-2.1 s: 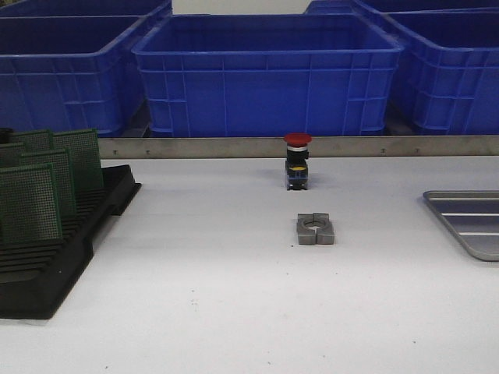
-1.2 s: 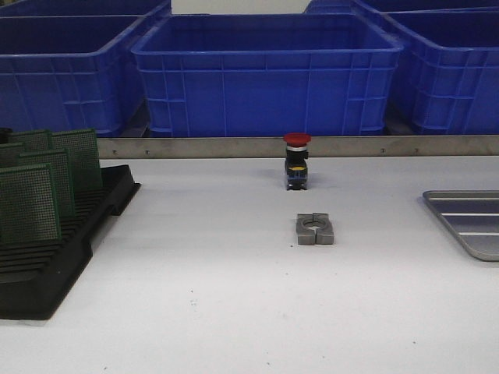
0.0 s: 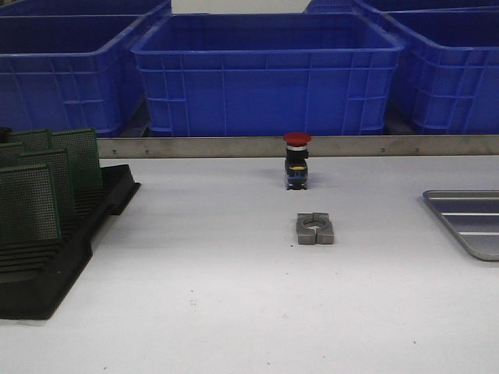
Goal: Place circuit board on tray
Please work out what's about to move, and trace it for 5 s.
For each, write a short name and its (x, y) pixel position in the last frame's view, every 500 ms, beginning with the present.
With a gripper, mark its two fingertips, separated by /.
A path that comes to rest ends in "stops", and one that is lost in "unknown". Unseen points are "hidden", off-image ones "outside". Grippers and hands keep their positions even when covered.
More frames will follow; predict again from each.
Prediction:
green perforated circuit board: (26, 204) (26, 204) (31, 194) (60, 146) (196, 122) (263, 115) (280, 116) (280, 116) (280, 116) (279, 117) (295, 119)
robot's left gripper: outside (40, 167)/(27, 188) (56, 210)/(45, 226) (77, 149)/(76, 149) (206, 110)/(206, 110) (297, 99)/(297, 100) stops
robot's right gripper: outside outside outside outside outside outside outside outside (466, 111)/outside (287, 151)/(324, 125) (270, 154)/(272, 153)

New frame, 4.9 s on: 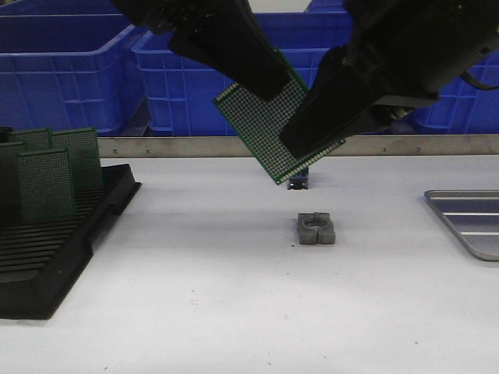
green perforated circuit board: (279, 117) (357, 125) (435, 134) (496, 183) (491, 215) (489, 228) stops
green perforated circuit board: (47, 185) (47, 185) (47, 185) (47, 185) (47, 185) (47, 185) (47, 185) (47, 185) (51, 159) (169, 108) (254, 116)
robot's left gripper: (297, 99)/(297, 100) (298, 94)/(294, 106) (274, 87)/(270, 100) (274, 87)/(270, 100) (216, 101)/(206, 124) (91, 117)/(74, 141) (81, 142)/(67, 165) (86, 179)/(76, 196) (80, 166)/(80, 167) (190, 101)/(190, 102) (278, 103)/(277, 104)
robot's right gripper: (269, 152)/(278, 147) (264, 157)/(265, 157) (401, 157)/(402, 157) outside (490, 210)/outside (490, 210)/outside (490, 210)/outside (493, 208)/outside (493, 208)/outside (428, 149)/(474, 147) (306, 157)/(333, 139)

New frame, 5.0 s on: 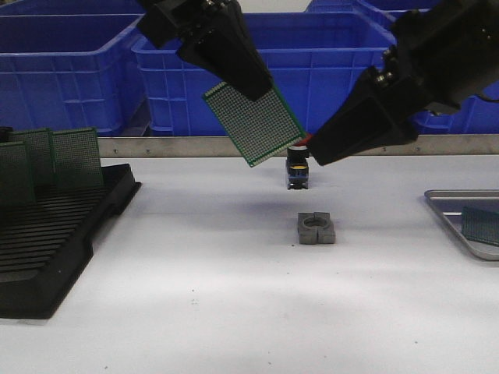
green perforated circuit board: (254, 116) (255, 116) (257, 117) (299, 145) (414, 160) (497, 192) (496, 214) stops
robot's left gripper: (278, 103)/(277, 104) (284, 102)/(284, 103) (285, 102)/(284, 102) (287, 86)/(286, 105) (287, 83)/(287, 103) (287, 83)/(287, 103) (277, 96)/(280, 99) (170, 72)/(170, 72) outside outside outside
robot's right gripper: (306, 157)/(333, 139) (248, 148)/(277, 131) (258, 136)/(259, 136) (279, 156)/(280, 156) (415, 171)/(416, 172) outside outside outside (448, 95)/(448, 95) outside outside

